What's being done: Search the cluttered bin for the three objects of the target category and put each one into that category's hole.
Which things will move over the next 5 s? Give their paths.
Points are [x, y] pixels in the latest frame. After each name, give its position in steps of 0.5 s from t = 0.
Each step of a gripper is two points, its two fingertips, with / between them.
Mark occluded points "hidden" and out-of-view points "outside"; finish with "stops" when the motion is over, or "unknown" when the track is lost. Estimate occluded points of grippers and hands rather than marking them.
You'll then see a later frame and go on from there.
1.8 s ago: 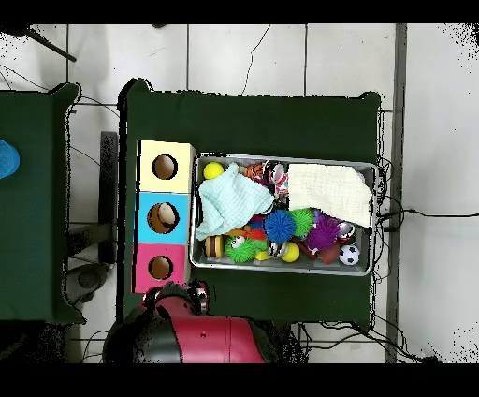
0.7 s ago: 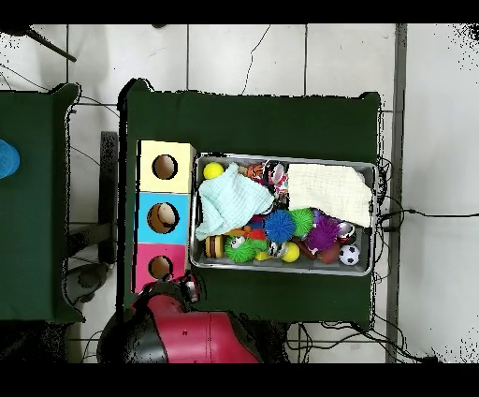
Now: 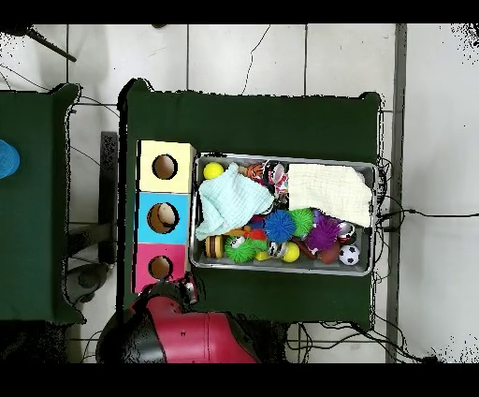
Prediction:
gripper: [175, 276]/[191, 272] [173, 277]/[189, 273] [182, 273]/[198, 270] [213, 263]/[230, 262] [231, 261]/[247, 260] [227, 259]/[243, 257] [226, 259]/[241, 256] [227, 255]/[242, 253] [229, 244]/[244, 243] [229, 239]/[243, 237] [231, 228]/[246, 226]

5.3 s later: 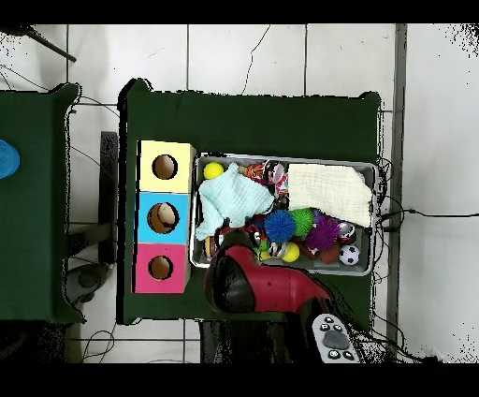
gripper: [234, 218]/[249, 217] [232, 203]/[247, 202] [226, 200]/[241, 198] [225, 214]/[240, 213] [233, 223]/[247, 222] [236, 219]/[250, 218] [240, 216]/[254, 215] [246, 206]/[260, 206] [242, 202]/[257, 203] [235, 198]/[250, 199] [226, 199]/[240, 199]

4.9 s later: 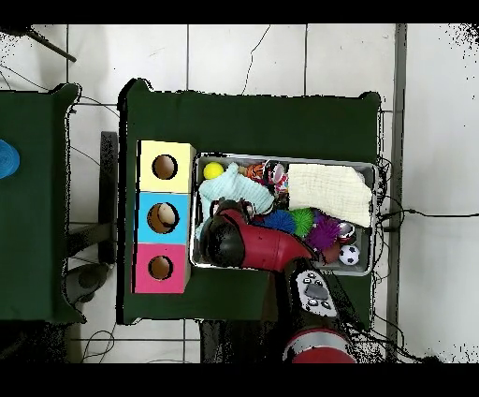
light blue cloth: [231, 201] [231, 201] [231, 204] [232, 207] [235, 207] [241, 209] [250, 209] [256, 207] stops
gripper: [230, 199]/[245, 199] [215, 205]/[229, 205] [214, 220]/[227, 219] [222, 222]/[235, 221] [226, 221]/[239, 219] [233, 220]/[247, 219] [272, 220]/[272, 220] [281, 213]/[281, 213] [304, 217]/[304, 217] [315, 212]/[326, 213] [302, 214]/[318, 214]

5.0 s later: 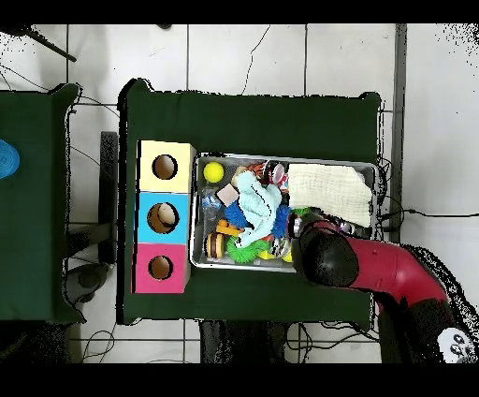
gripper: [302, 214]/[318, 214] [283, 210]/[300, 209] [258, 209]/[274, 207] [233, 215]/[249, 212] [232, 216]/[247, 214] [234, 220]/[249, 218] [222, 225]/[236, 224] [216, 226]/[231, 225] [223, 227]/[237, 226] [224, 229]/[238, 229] [222, 222]/[236, 223]

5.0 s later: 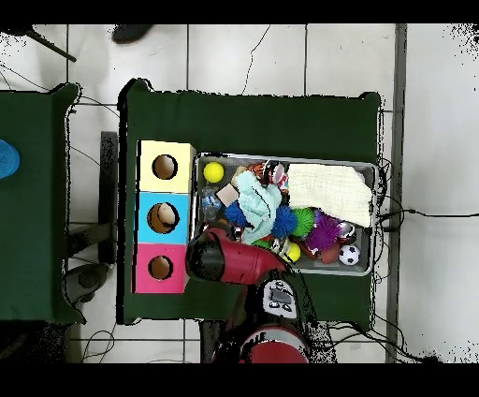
gripper: [222, 222]/[236, 223] [219, 216]/[233, 216] [211, 214]/[225, 215] [205, 217]/[219, 218] [205, 218]/[219, 219] [205, 210]/[219, 212] [204, 204]/[218, 206] [203, 203]/[217, 206] [206, 204]/[219, 207] [207, 206]/[220, 209] [207, 199]/[221, 201]

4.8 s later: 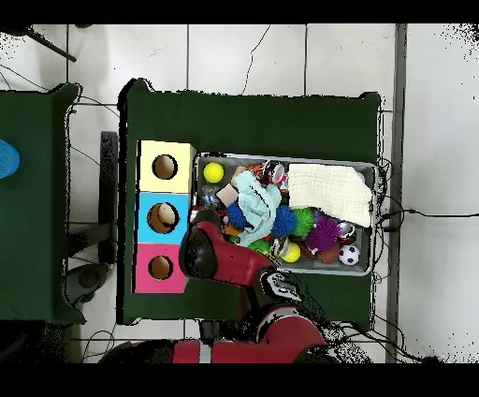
clear plastic bottle: [210, 207] [212, 207] [213, 208] [212, 210] [211, 212] [214, 213] [214, 214] [212, 217] [208, 222] [205, 225] [200, 224]
gripper: [207, 201]/[221, 204] [210, 199]/[215, 200] [215, 201]/[215, 201] [214, 204]/[214, 204] [214, 207]/[214, 207] [221, 203]/[221, 203] [225, 206]/[225, 206] [222, 210]/[222, 210] [217, 217]/[217, 217] [213, 220]/[213, 220] [207, 220]/[207, 220]

